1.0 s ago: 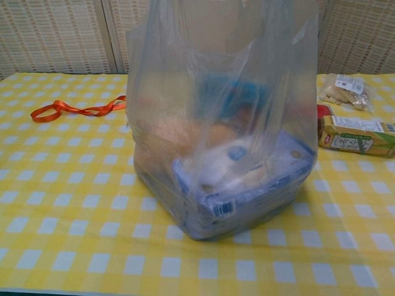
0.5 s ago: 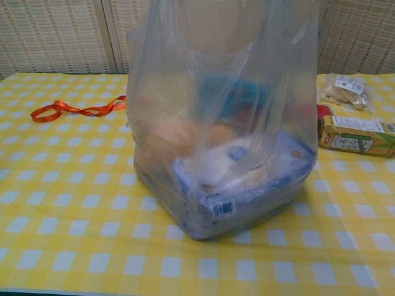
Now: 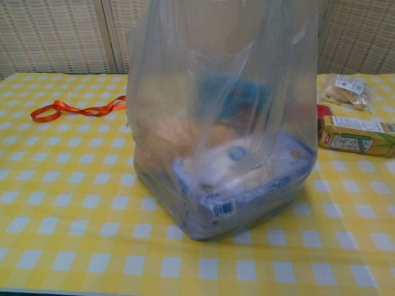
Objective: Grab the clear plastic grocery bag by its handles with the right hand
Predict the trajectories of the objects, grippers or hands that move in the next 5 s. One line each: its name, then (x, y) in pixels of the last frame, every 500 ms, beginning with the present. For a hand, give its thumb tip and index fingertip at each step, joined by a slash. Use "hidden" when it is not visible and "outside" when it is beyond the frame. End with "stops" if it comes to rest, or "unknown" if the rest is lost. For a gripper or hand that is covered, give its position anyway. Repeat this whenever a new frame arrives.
clear plastic bag of groceries: (223, 116) (223, 116) (223, 117) (222, 117) (222, 118) (222, 119) (222, 120) (222, 120) (220, 121) (216, 121) (212, 120)
black five-fingered robot hand: outside outside (331, 12)/(272, 0) (305, 10)/(252, 0) (265, 0)/(225, 0) (238, 0)/(209, 0) (222, 0)/(193, 0) (219, 0)/(191, 0) (193, 0)/(172, 0) (161, 0)/(139, 0) (140, 0)/(116, 0)

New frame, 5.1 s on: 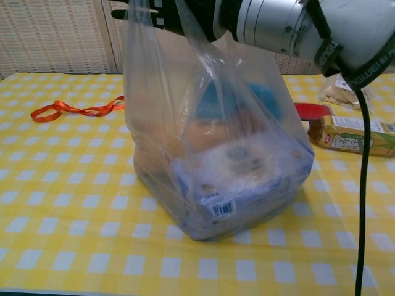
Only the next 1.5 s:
clear plastic bag of groceries: (211, 120) (211, 118) (215, 116) (217, 102)

